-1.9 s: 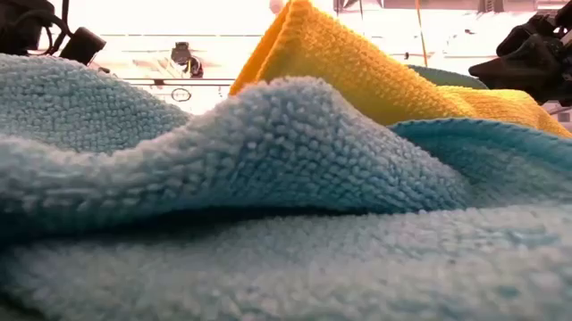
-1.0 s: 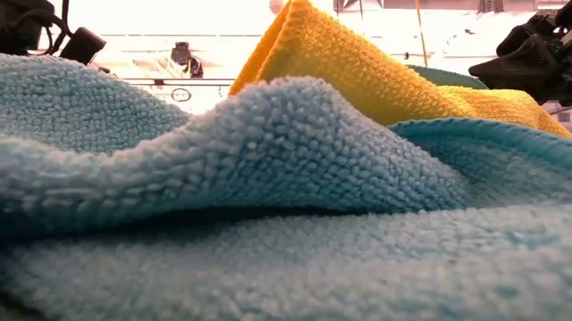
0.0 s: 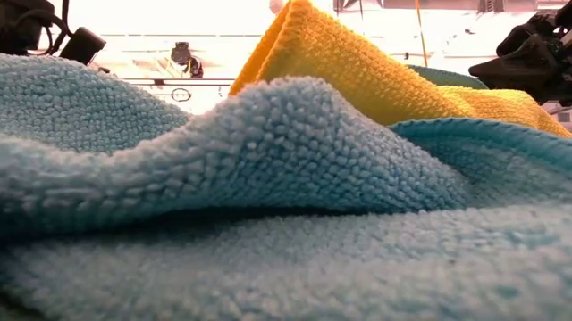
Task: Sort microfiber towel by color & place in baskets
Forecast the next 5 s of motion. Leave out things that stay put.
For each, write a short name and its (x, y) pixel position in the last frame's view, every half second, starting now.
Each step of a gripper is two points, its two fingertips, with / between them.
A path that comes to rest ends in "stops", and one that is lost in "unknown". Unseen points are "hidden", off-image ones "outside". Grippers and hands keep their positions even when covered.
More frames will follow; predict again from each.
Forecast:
right gripper: (468, 69)/(469, 74) (468, 69)/(469, 74) (468, 69)/(469, 74) (468, 69)/(469, 74) (458, 57)/(450, 69) (466, 4)/(478, 76) (474, 0)/(481, 38) (425, 30)/(451, 44) (458, 79)/(511, 86) (501, 132)/(552, 137) (520, 153)/(548, 156)

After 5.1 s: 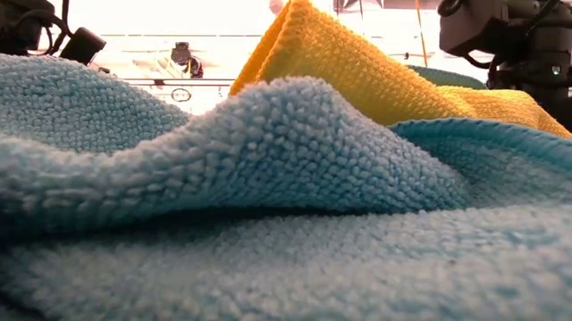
yellow microfiber towel: hidden (545, 116) (546, 122) (546, 127) (547, 132) (550, 134) hidden hidden hidden hidden hidden
right gripper: (523, 156)/(545, 159) (502, 105)/(511, 107) (498, 104)/(506, 106) (493, 103)/(502, 105) (488, 107)/(496, 109) (464, 126)/(484, 128) (442, 147)/(474, 150) outside outside outside outside

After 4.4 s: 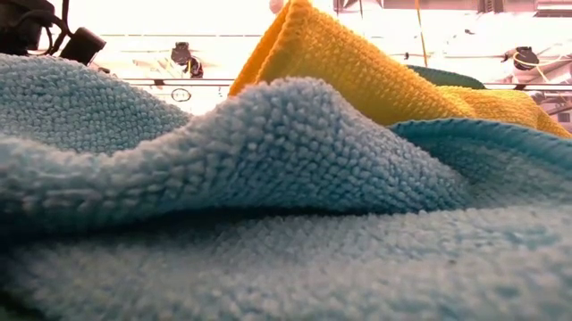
yellow microfiber towel: hidden hidden hidden (199, 42) (192, 61) (186, 80) (181, 91) (181, 91) (181, 91) hidden hidden
left gripper: (112, 111)/(103, 116) (112, 111)/(103, 116) (112, 111)/(103, 116) (112, 111)/(103, 116) (112, 111)/(103, 116) (112, 111)/(103, 116) (122, 101)/(109, 110) (154, 76)/(137, 88) (172, 75)/(152, 90) (156, 114)/(141, 124) (150, 128)/(137, 135)

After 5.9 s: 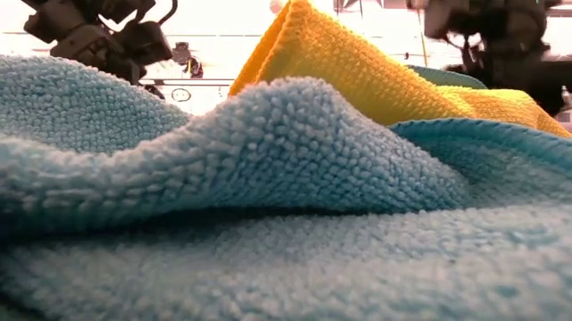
blue microfiber towel: hidden hidden hidden (385, 41) (333, 20) (326, 24) (319, 29) (310, 35) (291, 53) (262, 87) (228, 108)
left gripper: (156, 111)/(147, 116) (190, 75)/(185, 78) (222, 31)/(219, 36) (237, 0)/(232, 3) (264, 0)/(260, 5) (277, 5)/(273, 12) (291, 10)/(286, 18) (299, 13)/(293, 22) (284, 29)/(278, 36) (246, 67)/(241, 71) (215, 91)/(211, 94)
right gripper: (496, 129)/(541, 134) (509, 160)/(527, 162) (487, 107)/(496, 109) (377, 0)/(386, 0) (326, 0)/(335, 0) (321, 0)/(330, 0) (316, 0)/(325, 0) (315, 0)/(326, 2) (326, 3)/(338, 9) (348, 10)/(354, 15) (361, 9)/(362, 19)

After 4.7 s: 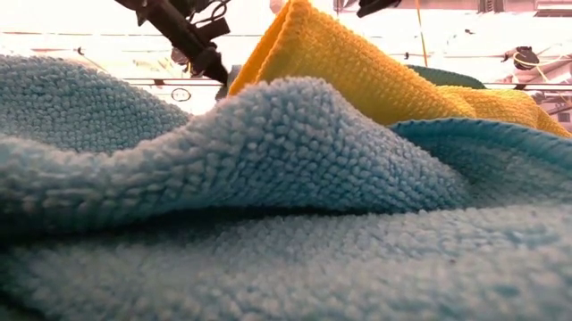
blue microfiber towel: (250, 100) (213, 114) hidden hidden hidden hidden hidden hidden hidden hidden hidden
left gripper: (231, 82)/(226, 86) (205, 97)/(201, 100) (214, 114)/(208, 117) (210, 150)/(202, 152) (207, 145)/(195, 147) (212, 128)/(200, 131) (228, 93)/(220, 97) (245, 73)/(237, 78) (262, 64)/(251, 70) (273, 63)/(261, 69) (275, 77)/(265, 82)
right gripper: (357, 12)/(360, 18) (364, 7)/(364, 21) (365, 3)/(363, 17) (377, 4)/(374, 21) (383, 38)/(392, 53) (385, 78)/(402, 89) (381, 127)/(402, 134) (368, 119)/(387, 123) (347, 71)/(361, 76) (330, 39)/(342, 44) (318, 30)/(333, 35)

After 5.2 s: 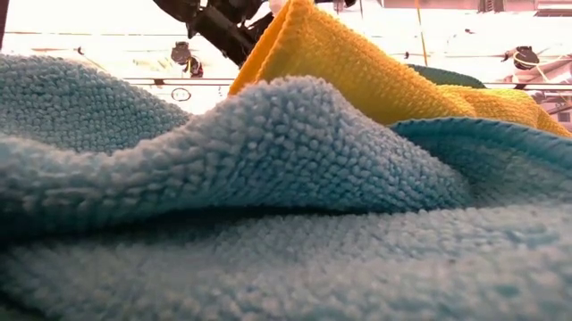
left gripper: (275, 82)/(266, 87) (244, 85)/(237, 90) (213, 89)/(208, 92) (200, 110)/(195, 113) (197, 142)/(191, 144) (196, 155)/(186, 158) (199, 148)/(185, 150) (205, 117)/(193, 119) (212, 75)/(206, 78) (228, 44)/(223, 47) (232, 27)/(229, 31)
right gripper: (313, 27)/(329, 31) (331, 33)/(345, 39) (349, 40)/(360, 46) (354, 38)/(366, 45) (353, 32)/(364, 39) (357, 29)/(364, 37) (362, 32)/(369, 40) (370, 56)/(383, 63) (380, 94)/(400, 98) (380, 147)/(402, 152) (380, 165)/(400, 169)

